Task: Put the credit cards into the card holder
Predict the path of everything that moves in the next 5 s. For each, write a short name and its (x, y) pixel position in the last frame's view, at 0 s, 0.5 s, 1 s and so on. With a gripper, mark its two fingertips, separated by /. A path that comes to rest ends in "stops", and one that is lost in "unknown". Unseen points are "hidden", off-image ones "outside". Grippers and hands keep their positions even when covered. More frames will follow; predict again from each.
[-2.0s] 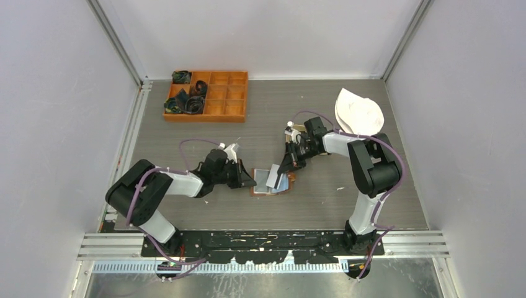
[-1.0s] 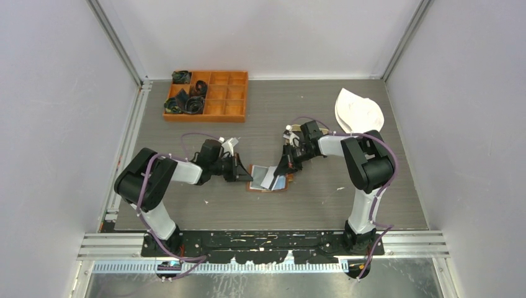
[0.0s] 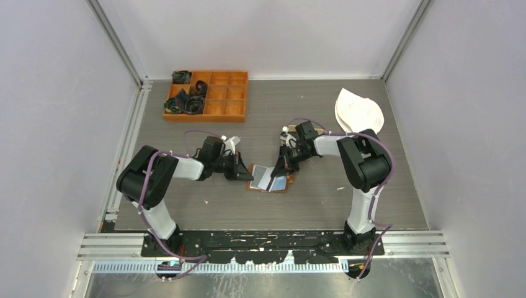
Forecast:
robot's left gripper: (252, 178)/(253, 178) (252, 178)/(253, 178) (252, 178)/(253, 178) (252, 178)/(254, 177) (240, 168)/(246, 168) (268, 185)/(272, 186) (274, 183)/(277, 184) (270, 178)/(274, 180) (268, 177)/(272, 179) (253, 171)/(260, 175) (245, 170)/(253, 170)

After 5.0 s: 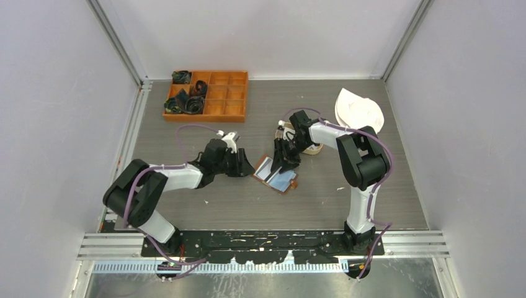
robot's left gripper: (247, 170)/(254, 170) (257, 168)/(260, 168) (261, 179)/(261, 179) (262, 184)/(264, 184) (262, 184)/(263, 184) (261, 182)/(262, 182) stops

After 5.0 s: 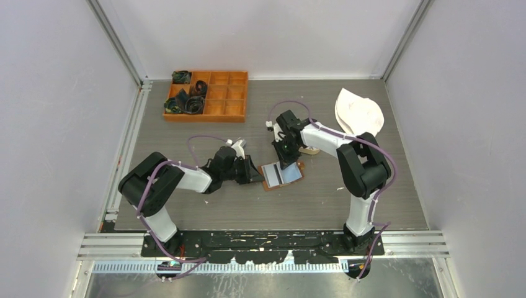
robot's left gripper: (261, 178)/(264, 178) (262, 179)/(264, 179) (255, 174)/(258, 174) (236, 148)/(250, 151) (222, 142)/(238, 151) (217, 148)/(233, 158) stops
robot's right gripper: (282, 168)/(282, 168) (276, 173)/(277, 173) (281, 155)/(282, 155) (291, 130)/(310, 120) (303, 135)/(314, 133) (302, 138)/(313, 136) (305, 138)/(315, 136) (315, 132)/(320, 130) (312, 136)/(319, 135) (301, 139)/(310, 138) (294, 143)/(307, 138)

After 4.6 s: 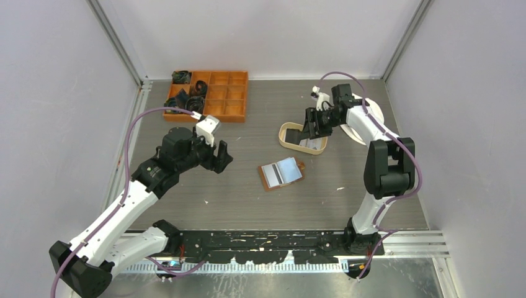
robot's left gripper: (217, 148)/(232, 157) (217, 148)/(233, 158) (218, 149)/(233, 158) (218, 150)/(233, 159) (243, 148)/(255, 148) (267, 138)/(277, 136) (274, 140)/(282, 138) stops
robot's right gripper: (301, 138)/(310, 138) (292, 143)/(305, 139) (298, 141)/(306, 138) (280, 142)/(282, 141) (300, 129)/(305, 129) (297, 134)/(302, 136) (297, 139)/(302, 141) (295, 136)/(301, 139) (290, 135)/(295, 138) stops

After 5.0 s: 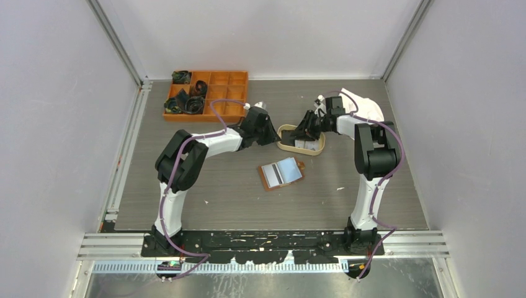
black card: (288, 137) (289, 137) (290, 139) (292, 141) (292, 141) (293, 141) (293, 141) (294, 140) (294, 146) (291, 157) (288, 169)
robot's left gripper: (277, 141)/(280, 140) (277, 140)/(280, 139) (278, 141)/(281, 140) (279, 141)/(282, 141) (279, 142)/(283, 141) (278, 141)/(282, 140) (275, 137)/(280, 136) (263, 144)/(268, 144) (243, 151)/(251, 151) (225, 144)/(237, 148) (246, 161)/(251, 172)
robot's right gripper: (290, 135)/(294, 138) (290, 134)/(293, 137) (287, 135)/(290, 138) (288, 138)/(291, 141) (289, 134)/(292, 137) (290, 134)/(292, 137) (292, 136)/(293, 137) (290, 139)/(291, 139) (301, 134)/(302, 134) (302, 129)/(303, 130) (287, 159)/(287, 158)

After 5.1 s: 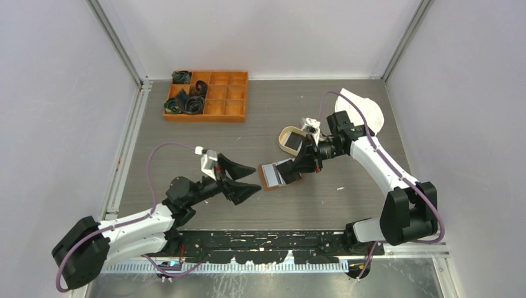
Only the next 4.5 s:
black card: (288, 172) (288, 188) (286, 193) (283, 190) (277, 181) (273, 178) (266, 173) (263, 172) (264, 176) (262, 178)
robot's left gripper: (255, 169)/(260, 185) (273, 184)/(278, 201) (281, 191)/(283, 196) (279, 190)/(279, 191) (271, 181)/(271, 182) (269, 179)/(270, 180) (260, 174)/(262, 178) (256, 172)/(258, 174) stops
robot's right gripper: (288, 170)/(288, 170) (286, 189)/(286, 189) (286, 194)/(286, 193) (289, 197)/(283, 186) (285, 191)/(281, 179) (281, 186)/(280, 182) (273, 182)/(273, 182) (269, 182)/(269, 182) (270, 185)/(270, 185) (272, 189)/(271, 185)

